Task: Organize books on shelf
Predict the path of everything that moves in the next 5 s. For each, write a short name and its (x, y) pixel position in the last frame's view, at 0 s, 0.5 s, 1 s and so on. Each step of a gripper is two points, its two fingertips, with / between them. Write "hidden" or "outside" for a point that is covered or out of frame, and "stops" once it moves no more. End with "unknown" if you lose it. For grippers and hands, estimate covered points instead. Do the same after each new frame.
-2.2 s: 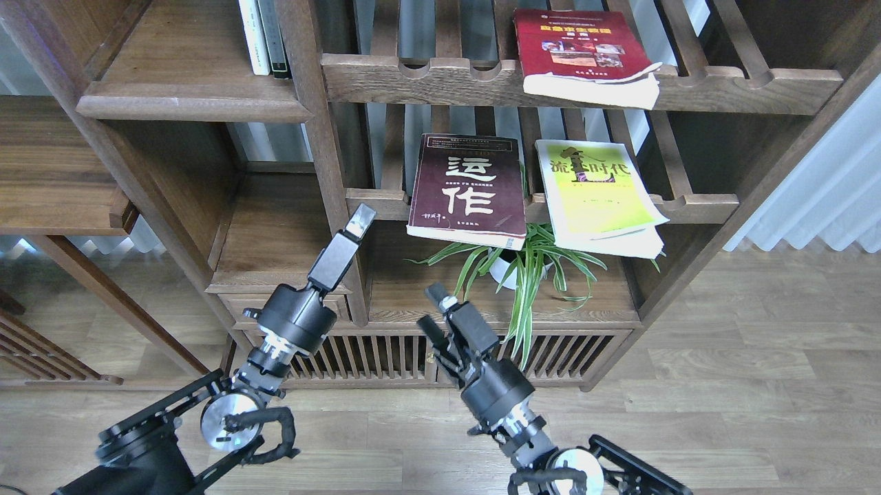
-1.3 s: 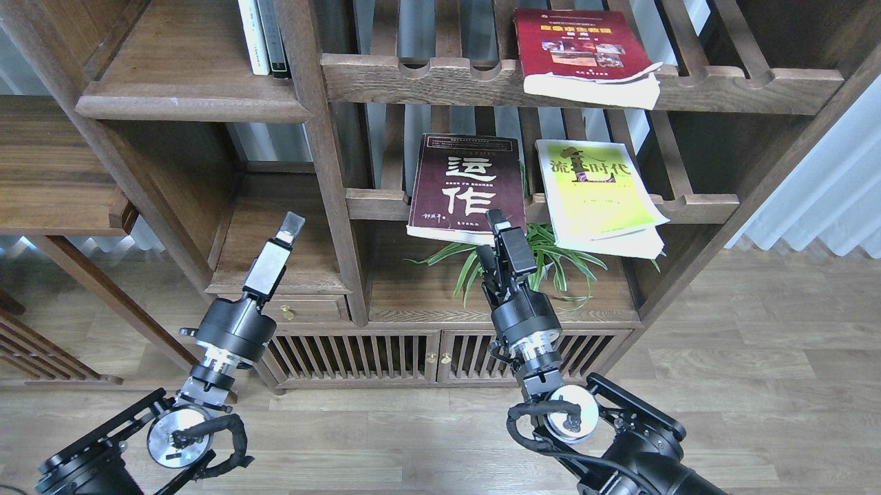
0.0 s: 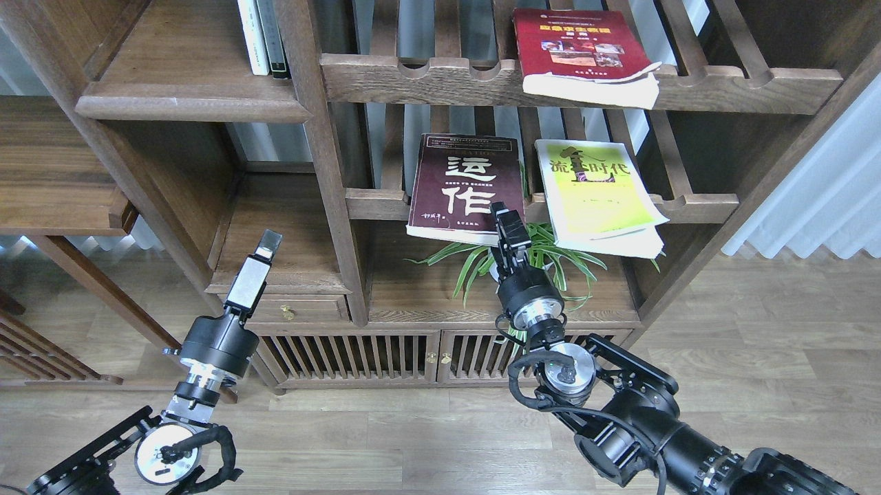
maroon book with white characters: (468, 188) (468, 188) (468, 188) (460, 191) (450, 195) (440, 200) (450, 239) (462, 279) (439, 307) (407, 331) (385, 351)
robot's left gripper: (246, 230)/(307, 259) (246, 235)/(307, 264) (245, 235)/(306, 264) (244, 237)/(304, 265) (241, 244)/(300, 271) (233, 248)/(292, 275) (228, 257)/(288, 279) (255, 283)/(309, 307) (302, 310)/(349, 343) (315, 319)/(360, 353) (338, 338)/(380, 376)
robot's right gripper: (526, 224)/(473, 238) (513, 223)/(463, 242) (516, 211)/(474, 227) (505, 209)/(492, 213) (497, 190)/(495, 191) (472, 220)/(470, 221) (510, 241)/(509, 242) (507, 290)/(505, 291) (478, 315)/(477, 316) (455, 335)/(454, 336) (424, 350)/(422, 352)

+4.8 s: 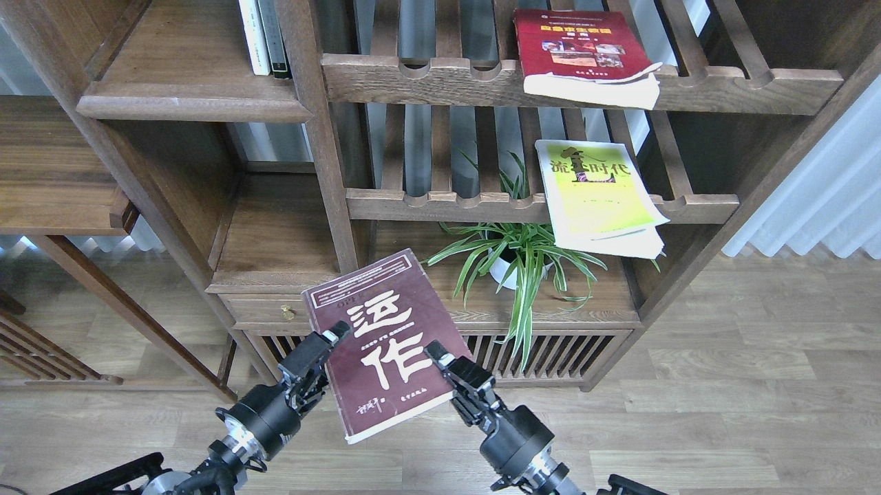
maroon book with white characters: (387, 345) (381, 359) (377, 356) (378, 355) (374, 353) (370, 343) (366, 340) (376, 359) (372, 352) (362, 317) (360, 265)
robot's left gripper: (332, 330)/(376, 366) (341, 338)/(380, 374) (340, 337)/(379, 373) (350, 344)/(378, 369) (361, 344)/(372, 354) (364, 342)/(367, 345) (352, 337)/(354, 339) (360, 354)/(361, 355) (351, 346)/(351, 346) (354, 329)/(354, 329) (349, 252)/(349, 252)
robot's right gripper: (428, 349)/(427, 350) (418, 361)/(416, 362) (408, 356)/(407, 358) (408, 352)/(406, 354) (415, 355)/(413, 357) (416, 352)/(413, 354) (429, 347)/(403, 367) (481, 309)/(435, 336) (501, 309)/(455, 332) (498, 306)/(452, 329) (493, 298)/(447, 321)

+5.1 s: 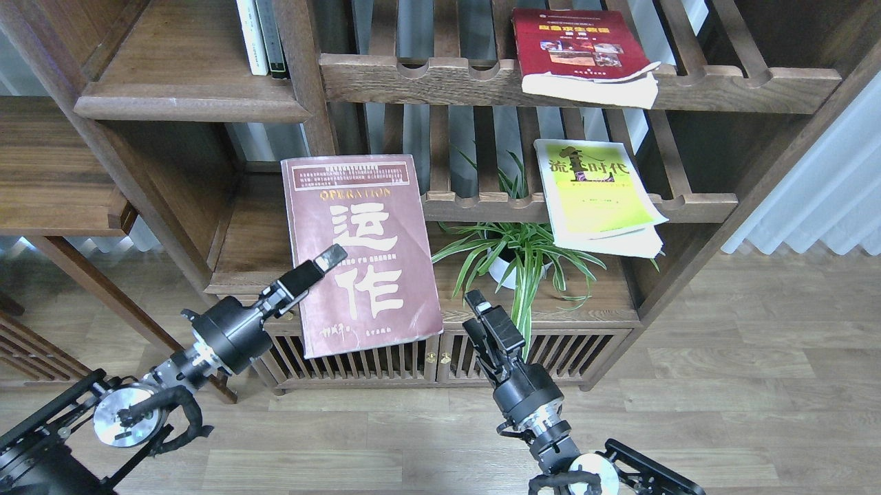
maroon book with white characters: (361, 256) (335, 184) (226, 95) (140, 36) (98, 15) (79, 9) (134, 11) (120, 10) (135, 4) (150, 5) (168, 6)
robot's left gripper: (347, 242)/(347, 242) (290, 146)/(290, 146) (187, 71)/(187, 71) outside outside outside outside outside outside outside outside
robot's right gripper: (491, 298)/(445, 321) (489, 293)/(443, 316) (489, 292)/(443, 315) (488, 285)/(441, 308) (476, 271)/(429, 294) (471, 265)/(424, 289) (465, 274)/(419, 299) (462, 273)/(415, 299) (466, 271)/(419, 296) (463, 267)/(416, 292) (460, 266)/(413, 290)

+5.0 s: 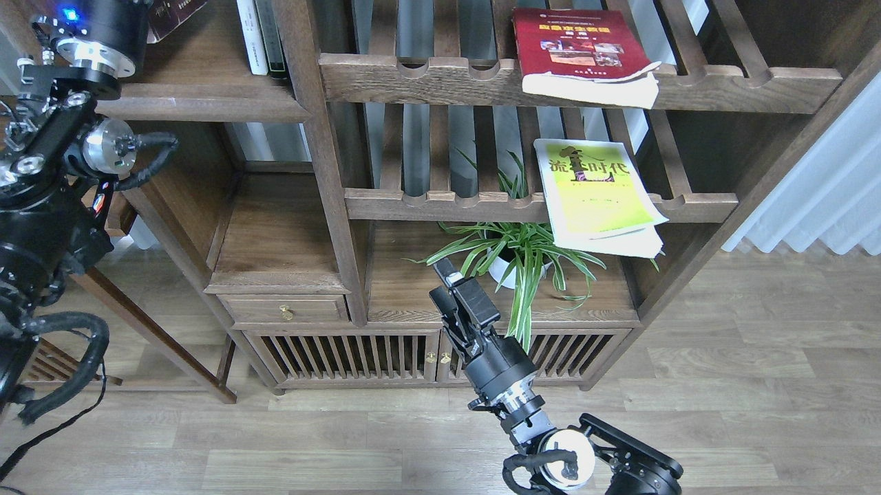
maroon book with white characters: (168, 5) (196, 10) (220, 13) (213, 16) (210, 25) stops
robot's right gripper: (460, 266)/(414, 290) (458, 263)/(411, 287) (461, 260)/(413, 284) (461, 260)/(414, 285) (461, 262)/(414, 286) (464, 261)/(416, 285) (476, 252)/(428, 274) (494, 234)/(443, 252) (515, 211)/(462, 224) (540, 205)/(483, 212) (534, 204)/(477, 213)

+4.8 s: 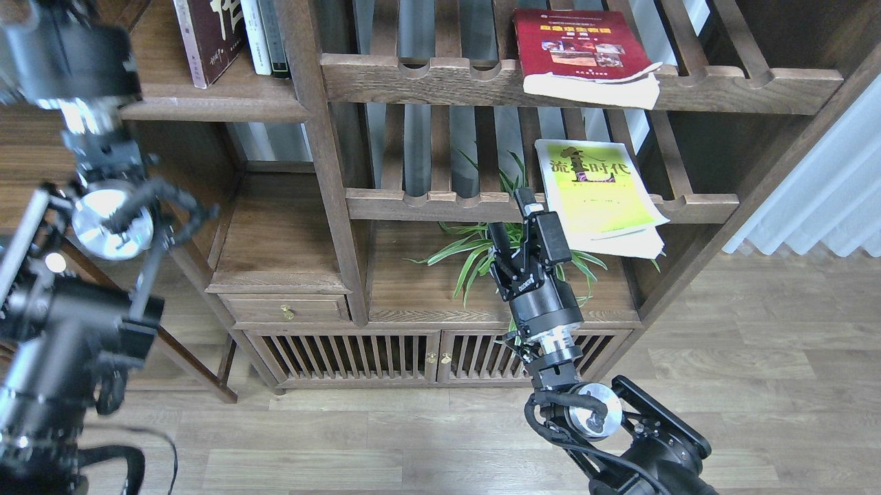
yellow-green book: (599, 195) (599, 195) (599, 195) (599, 195) (599, 195) (599, 195) (606, 193) (616, 188) (580, 217) (515, 251) (453, 297)
robot's left gripper: outside (132, 79)/(230, 96) (220, 176)/(298, 197) (216, 191)/(291, 212) (225, 205)/(298, 227) (232, 206)/(304, 230) (230, 206)/(302, 229) (231, 218)/(300, 242) (281, 246)/(338, 277) (301, 264)/(355, 298) (335, 295)/(386, 332)
robot's right gripper: (534, 205)/(476, 214) (566, 213)/(508, 219) (614, 243)/(557, 249) (627, 244)/(571, 251) (630, 215)/(574, 222) (620, 215)/(571, 220) (605, 213)/(591, 214) (623, 205)/(620, 205) (583, 244)/(581, 244) (516, 283)/(513, 284) (469, 310)/(467, 311)

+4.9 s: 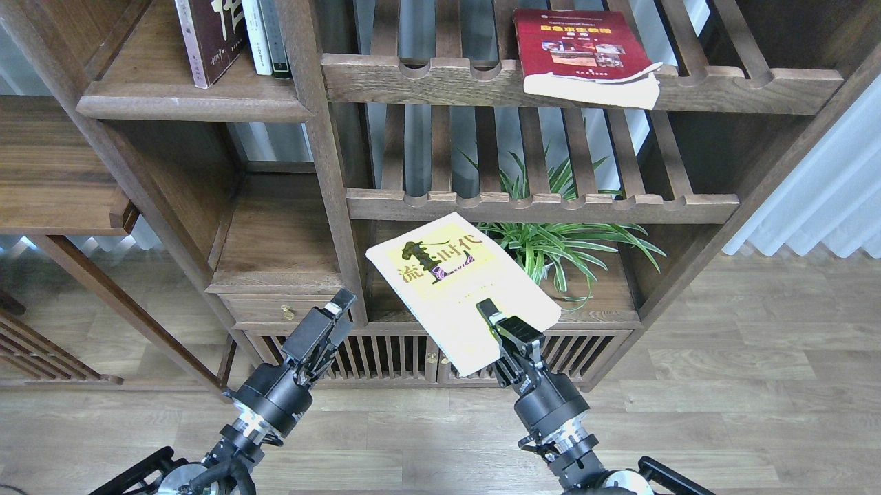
yellow-green book: (463, 293) (417, 311) (401, 316) (402, 313) (404, 312) (405, 307) (399, 300) (396, 296) (402, 296) (409, 264) (410, 188)
robot's left gripper: (332, 291)/(383, 328) (349, 297)/(401, 333) (363, 303)/(415, 337) (384, 296)/(419, 317) (398, 297)/(417, 309) (401, 301)/(406, 304) (387, 293)/(392, 296) (394, 294)/(399, 297) (397, 289)/(401, 292) (417, 285)/(417, 287) (418, 184)/(418, 184)
robot's right gripper: (481, 307)/(479, 307) (435, 325)/(433, 326) (423, 332)/(421, 333) (422, 332)/(420, 333) (423, 333)/(421, 334) (425, 333)/(423, 334) (440, 326)/(413, 342) (486, 302)/(433, 329) (554, 267)/(498, 283) (563, 263)/(508, 278) (570, 258)/(515, 272)

